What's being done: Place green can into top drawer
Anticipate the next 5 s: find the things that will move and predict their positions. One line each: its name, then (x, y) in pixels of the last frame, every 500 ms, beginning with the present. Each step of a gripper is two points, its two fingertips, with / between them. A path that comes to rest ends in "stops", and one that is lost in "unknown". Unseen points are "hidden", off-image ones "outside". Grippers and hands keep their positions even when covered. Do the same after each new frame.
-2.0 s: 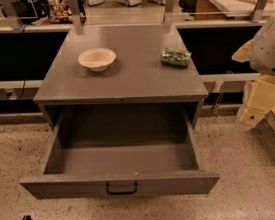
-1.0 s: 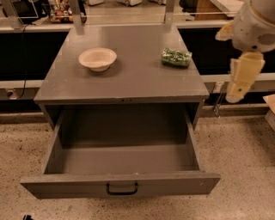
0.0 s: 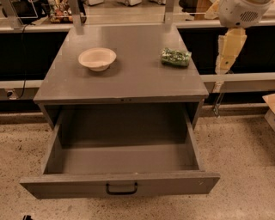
green can: (176, 58) (176, 58) (176, 58) (176, 58) (176, 58) (176, 58) (176, 58) (176, 57) (175, 56) (173, 55) (170, 54)
robot gripper with yellow fingers: (220, 72)/(206, 16) (217, 72)/(207, 17) (205, 70)/(200, 23) (193, 68)/(191, 31) (187, 65)/(186, 39) (185, 66)/(184, 41) (183, 67)/(183, 42) (183, 66)/(182, 45) (181, 65)/(180, 47) (179, 65)/(178, 46) (177, 65)/(176, 46)

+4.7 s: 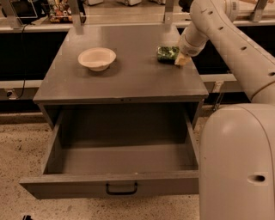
green can: (172, 55) (169, 54) (167, 54) (167, 56) (172, 69) (169, 73) (167, 88) (166, 106) (164, 118) (158, 126) (152, 133)
robot gripper with yellow fingers: (178, 64)/(177, 46) (176, 65)/(175, 45) (175, 65)/(174, 45) (175, 67)/(175, 46) (180, 78)/(180, 58) (177, 82)/(176, 61) (177, 98)/(175, 76) (177, 117)/(174, 93) (176, 130)/(171, 106) (169, 137)/(165, 114) (162, 144)/(159, 123)

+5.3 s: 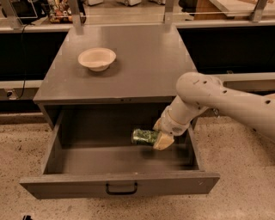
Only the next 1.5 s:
green can: (147, 138) (146, 142) (149, 149) (152, 155)
robot gripper with yellow fingers: (157, 148)/(155, 128) (156, 153)/(153, 133) (158, 162)/(153, 130) (161, 169)/(153, 126)

